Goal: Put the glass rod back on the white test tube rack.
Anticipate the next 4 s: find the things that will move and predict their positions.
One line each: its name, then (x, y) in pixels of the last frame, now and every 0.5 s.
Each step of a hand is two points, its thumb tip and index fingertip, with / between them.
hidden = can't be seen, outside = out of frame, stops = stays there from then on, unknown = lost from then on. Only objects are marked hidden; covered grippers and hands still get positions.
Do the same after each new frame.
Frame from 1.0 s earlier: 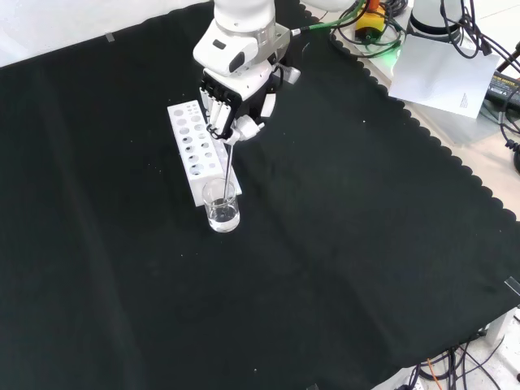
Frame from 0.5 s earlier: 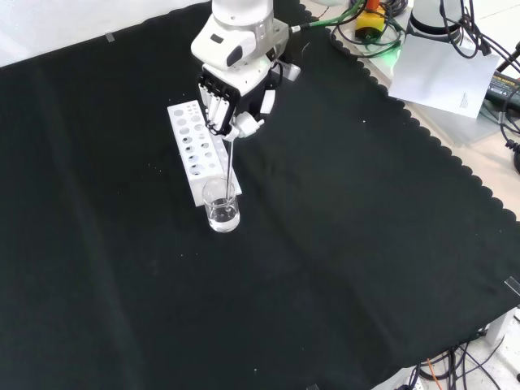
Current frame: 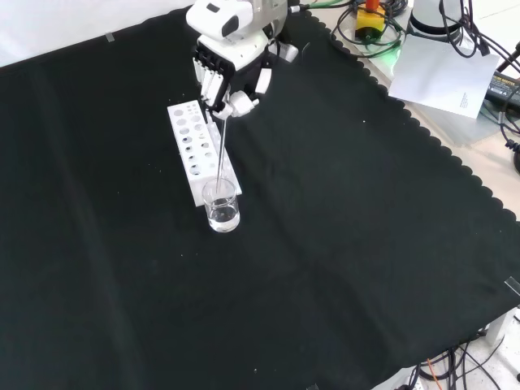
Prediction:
glass rod: (223, 144) (220, 123) (215, 97) (210, 78) (210, 85) (209, 93) (208, 94) (208, 100) (208, 111)
five-fingered robot hand: (223, 114)/(216, 109) (220, 90)/(214, 84) (215, 64)/(208, 56) (211, 44)/(204, 36) (209, 55)/(202, 48) (207, 66)/(201, 59) (207, 67)/(200, 61) (206, 75)/(199, 69) (204, 87)/(197, 82)

